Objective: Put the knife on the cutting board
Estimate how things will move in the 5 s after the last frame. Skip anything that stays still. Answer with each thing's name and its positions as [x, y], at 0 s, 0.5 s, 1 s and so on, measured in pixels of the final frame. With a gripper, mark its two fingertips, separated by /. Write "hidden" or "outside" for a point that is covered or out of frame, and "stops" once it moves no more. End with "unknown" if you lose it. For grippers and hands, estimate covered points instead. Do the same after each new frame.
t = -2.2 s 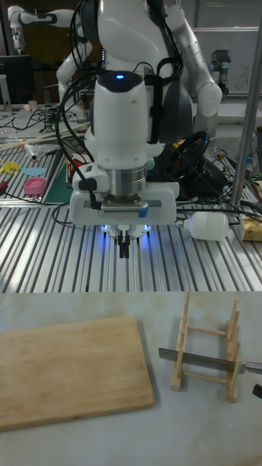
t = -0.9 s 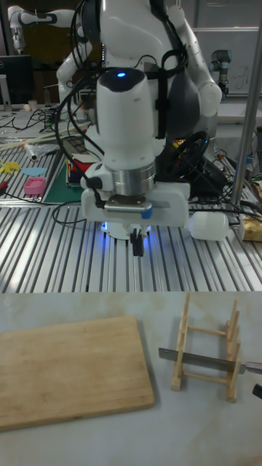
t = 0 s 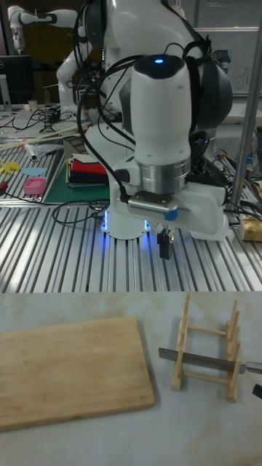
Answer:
robot gripper: [163, 257]/[167, 259] [163, 257]/[167, 259] [164, 258]/[169, 260] [171, 262]/[176, 264] [179, 267]/[183, 268] [189, 279]/[193, 281] [200, 294]/[204, 296] [211, 309]/[214, 311] [212, 318]/[215, 321] [213, 327]/[216, 330] [214, 335]/[217, 338]

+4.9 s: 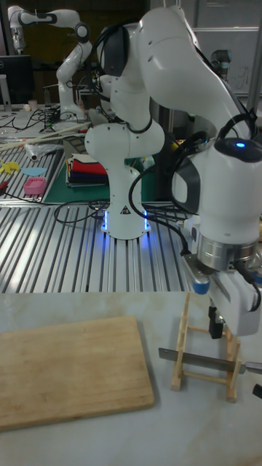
robot gripper: [214, 335]/[217, 338] [213, 333]/[217, 340] [212, 331]/[217, 344] [210, 329]/[217, 347] [209, 327]/[217, 350] [208, 325]/[217, 353] [206, 323]/[218, 356] [205, 322]/[218, 359] [204, 298]/[217, 333] [203, 274]/[216, 307] [198, 264]/[218, 295]

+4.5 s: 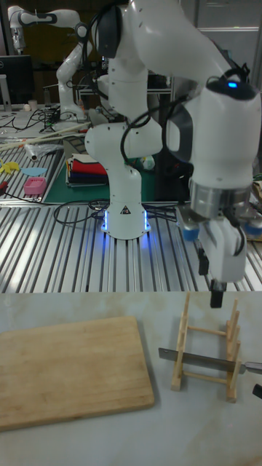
robot gripper: [203, 274]/[216, 307] [198, 264]/[218, 295] [192, 254]/[220, 283] [184, 254]/[216, 281] [171, 258]/[210, 282] [158, 263]/[201, 284] [145, 270]/[191, 285] [133, 277]/[181, 288] [120, 285]/[169, 290] [122, 286]/[171, 292] [127, 287]/[175, 294]

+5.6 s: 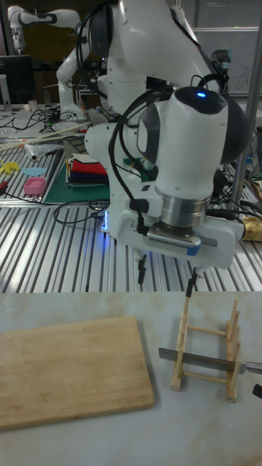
robot gripper: [140, 283]/[188, 296] [153, 281]/[198, 299] [166, 278]/[208, 301] [175, 277]/[215, 302] [181, 278]/[220, 303] [185, 278]/[221, 304] [188, 281]/[223, 309] [197, 296]/[229, 328] [202, 311]/[229, 347] [203, 321]/[228, 359] [204, 330]/[226, 368]

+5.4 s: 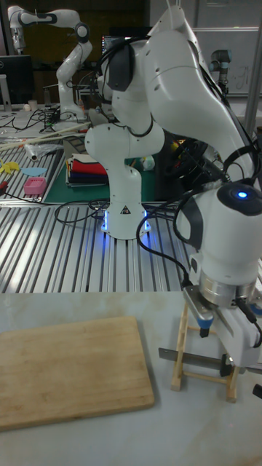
steel cleaver knife: [214, 362] [213, 362] [212, 362] [212, 361] [211, 361] [211, 361] [210, 360] [209, 357] [207, 341] [205, 331] [202, 321]
wooden peg rack: [207, 351] [206, 352] [205, 352] [204, 353] [203, 354] [202, 354] [201, 355] [200, 355] [198, 351] [197, 348] [195, 346]
robot gripper: [204, 337]/[225, 376] [204, 341]/[222, 374] [204, 345]/[220, 373] [205, 349]/[217, 372] [205, 353]/[214, 371] [205, 357]/[212, 369] [205, 361]/[209, 368] [205, 361]/[207, 364] [205, 345]/[206, 348] [203, 334]/[205, 338] [200, 324]/[203, 327]

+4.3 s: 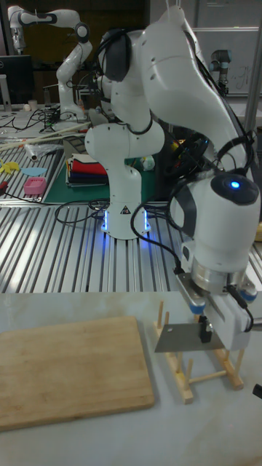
steel cleaver knife: [206, 335] [203, 325] [200, 314] [194, 309] [184, 306] [174, 307] [165, 311] [153, 318] [142, 326] [140, 328] [138, 330]
wooden peg rack: [197, 349] [196, 347] [195, 345] stops
robot gripper: [204, 339]/[206, 342] [202, 328]/[204, 331] [199, 317]/[201, 320] [193, 311]/[197, 314] [186, 307]/[190, 309] [175, 308]/[180, 310] [165, 313]/[170, 315] [151, 320]/[157, 321] [138, 327]/[144, 328] [137, 329]/[143, 330] [136, 330]/[142, 331]

